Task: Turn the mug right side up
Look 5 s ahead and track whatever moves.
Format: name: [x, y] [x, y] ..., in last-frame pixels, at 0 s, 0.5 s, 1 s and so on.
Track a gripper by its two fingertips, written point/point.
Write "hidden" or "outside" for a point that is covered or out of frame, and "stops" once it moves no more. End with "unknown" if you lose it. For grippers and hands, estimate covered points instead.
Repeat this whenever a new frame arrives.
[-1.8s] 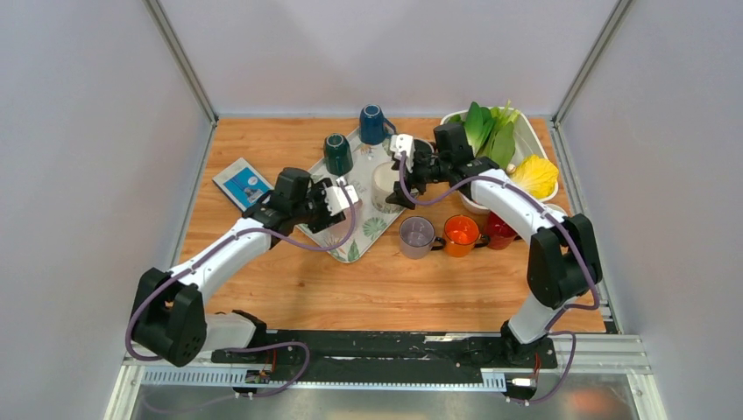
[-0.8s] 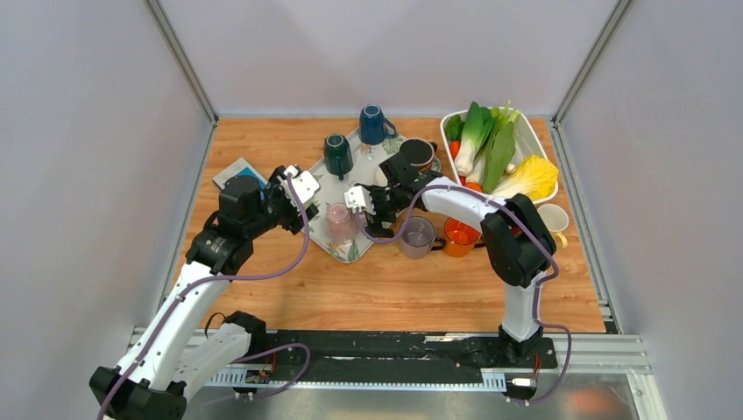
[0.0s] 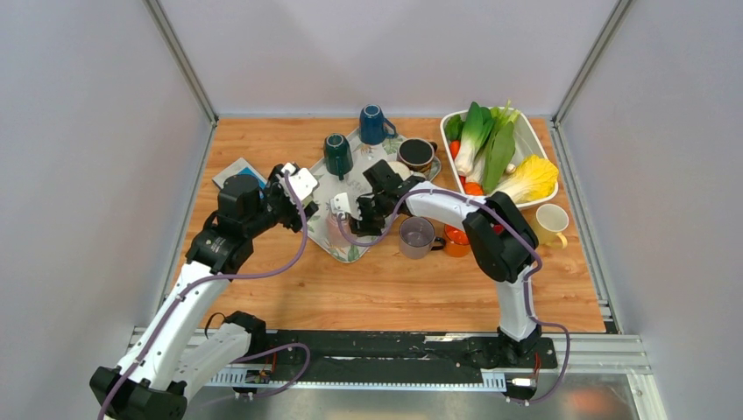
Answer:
pink mug: [339, 227] [339, 230] [335, 194] [339, 176] [340, 177] [338, 188] [330, 179] [331, 196] [333, 214] [343, 223] [356, 230]
robot's left gripper: [298, 182]/[317, 203] [296, 191]/[312, 213] [299, 191]/[309, 212] [308, 179]/[316, 195] [325, 178]/[330, 192] [330, 185]/[330, 185] [313, 174]/[313, 174] [324, 208]/[324, 208] [326, 203]/[326, 203] [317, 196]/[328, 204] [295, 204]/[308, 216]
robot's right gripper: [360, 235]/[356, 219] [360, 232]/[360, 228] [353, 205]/[353, 201] [351, 195]/[351, 195] [350, 198]/[349, 198] [352, 198]/[347, 194] [372, 177]/[381, 147] [379, 204]/[380, 173] [359, 214]/[355, 196] [358, 212]/[356, 207] [384, 229]/[384, 224]

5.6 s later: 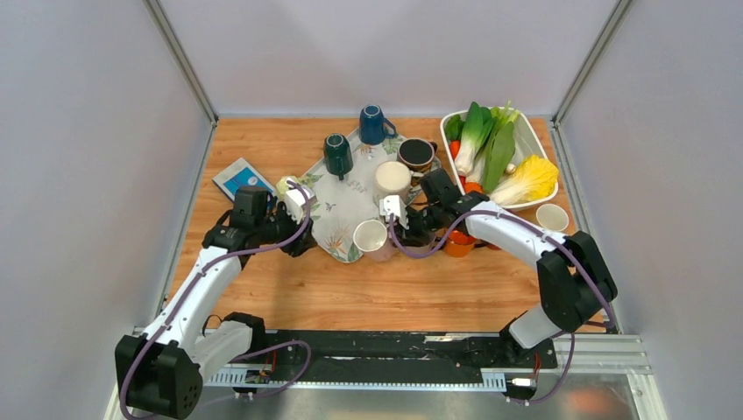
pink mug: [373, 239] [377, 261] [380, 253] [377, 248] [381, 248] stops
robot's left gripper: [307, 233]/[317, 243] [311, 231]/[320, 239] [312, 230]/[321, 238] [312, 229]/[321, 237] [313, 224]/[322, 232] [313, 223]/[322, 231] [298, 176]/[318, 190] [282, 166]/[306, 178] [279, 177]/[302, 187] [296, 185]/[315, 193] [284, 169]/[308, 181]
robot's right gripper: [393, 245]/[393, 240] [399, 265]/[398, 260] [399, 262]/[400, 257] [394, 261]/[397, 251] [397, 267]/[401, 249] [403, 272]/[409, 249] [423, 271]/[430, 241] [410, 233]/[421, 201] [386, 204]/[400, 173] [381, 204]/[395, 174] [378, 202]/[392, 172]

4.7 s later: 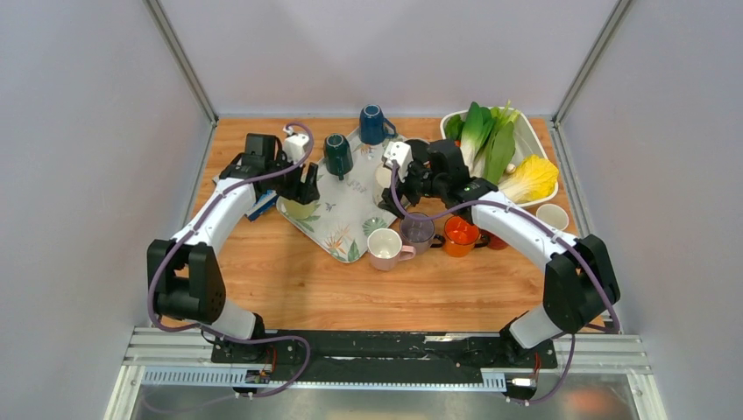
pale yellow-green mug: [300, 201] [300, 201] [301, 202] [314, 206] [327, 209] [331, 211] [334, 213] [337, 214] [339, 215] [331, 213] [323, 211]
robot's left gripper: [301, 188]/[319, 196] [279, 168]/[303, 178] [288, 185]/[308, 188] [311, 198]/[330, 205] [318, 193]/[336, 199] [324, 195]/[335, 205] [314, 187]/[334, 199] [319, 203]/[341, 210] [327, 198]/[339, 213] [327, 178]/[336, 200] [286, 168]/[308, 187]
robot's right gripper: [379, 205]/[392, 175] [378, 202]/[392, 172] [380, 206]/[394, 175] [379, 205]/[393, 175] [379, 208]/[392, 178] [381, 198]/[395, 169] [378, 198]/[392, 170] [378, 198]/[392, 170] [375, 205]/[385, 176] [363, 212]/[363, 182] [349, 218]/[348, 190]

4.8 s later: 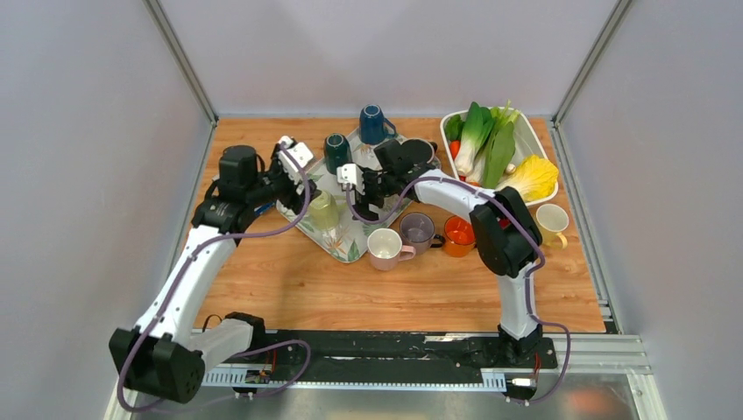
pale yellow-green mug: [324, 211] [322, 210] [320, 212] [319, 213] [316, 214] [321, 199] [337, 162] [331, 169] [333, 165] [323, 173] [308, 200]
robot's left gripper: [303, 169]/[320, 191] [280, 174]/[304, 189] [278, 176]/[301, 188] [281, 178]/[303, 190] [283, 178]/[304, 190] [277, 176]/[298, 192] [275, 182]/[289, 204] [309, 177]/[315, 194] [327, 167]/[328, 171] [311, 163]/[311, 163] [298, 183]/[298, 183]
robot's right gripper: [354, 218]/[353, 189] [347, 224]/[345, 196] [347, 232]/[345, 207] [347, 230]/[346, 211] [342, 223]/[341, 215] [341, 224]/[341, 220] [349, 184]/[349, 183] [345, 193]/[345, 192] [346, 190]/[345, 189] [347, 185]/[345, 175] [364, 166]/[365, 134]

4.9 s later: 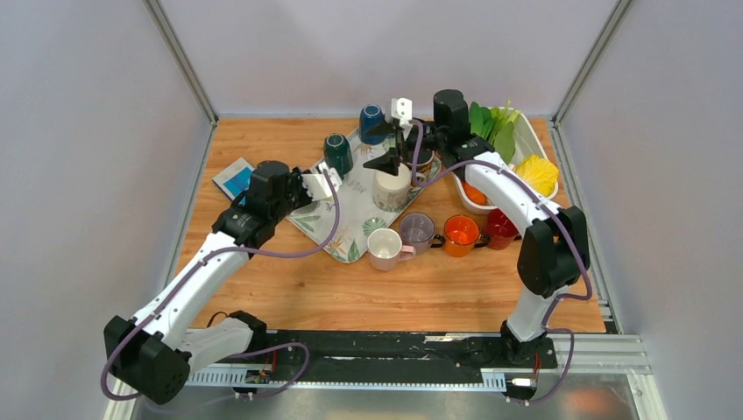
pale yellow-green mug: [308, 200] [314, 206] [318, 210] [323, 203] [362, 181] [406, 192] [427, 237] [425, 260] [422, 273] stops
robot's left gripper: [297, 180]/[297, 180] [306, 197]/[306, 197] [310, 199]/[310, 199] [302, 178]/[320, 189] [288, 163]/[308, 173] [296, 167]/[315, 174] [299, 166]/[316, 172] [298, 165]/[316, 172] [296, 169]/[313, 177] stops
robot's right gripper: [363, 164]/[365, 133] [360, 203]/[356, 180] [342, 213]/[339, 199] [344, 209]/[343, 203] [386, 178]/[387, 173] [420, 201]/[422, 196] [447, 250]/[448, 244] [446, 269]/[446, 263] [442, 277]/[441, 272] [438, 279]/[437, 274] [444, 281]/[444, 271]

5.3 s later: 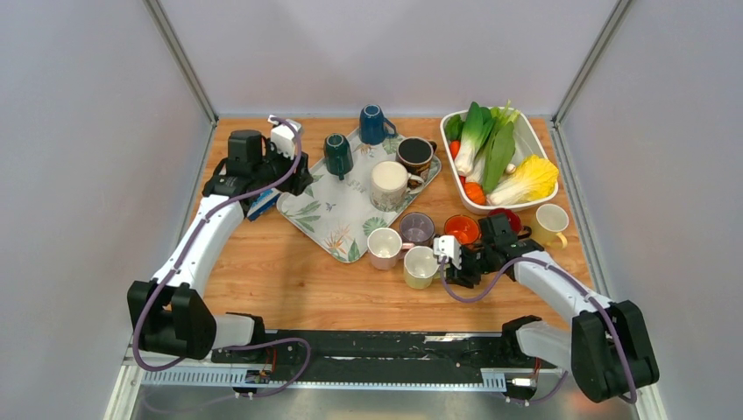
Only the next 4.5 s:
robot's left gripper: [295, 171]/[312, 179] [305, 167]/[322, 179] [323, 175]/[337, 188] [320, 182]/[335, 194] [320, 181]/[335, 192] [320, 182]/[335, 194] [313, 181]/[329, 193] [283, 180]/[304, 185] [265, 187]/[286, 187] [260, 190]/[281, 189]
robot's right gripper: [445, 282]/[445, 269] [459, 275]/[461, 244] [432, 201]/[439, 180] [416, 183]/[422, 167] [411, 191]/[415, 176] [401, 196]/[404, 184] [392, 197]/[400, 174] [339, 165]/[358, 141] [330, 168]/[351, 158] [328, 164]/[343, 158]

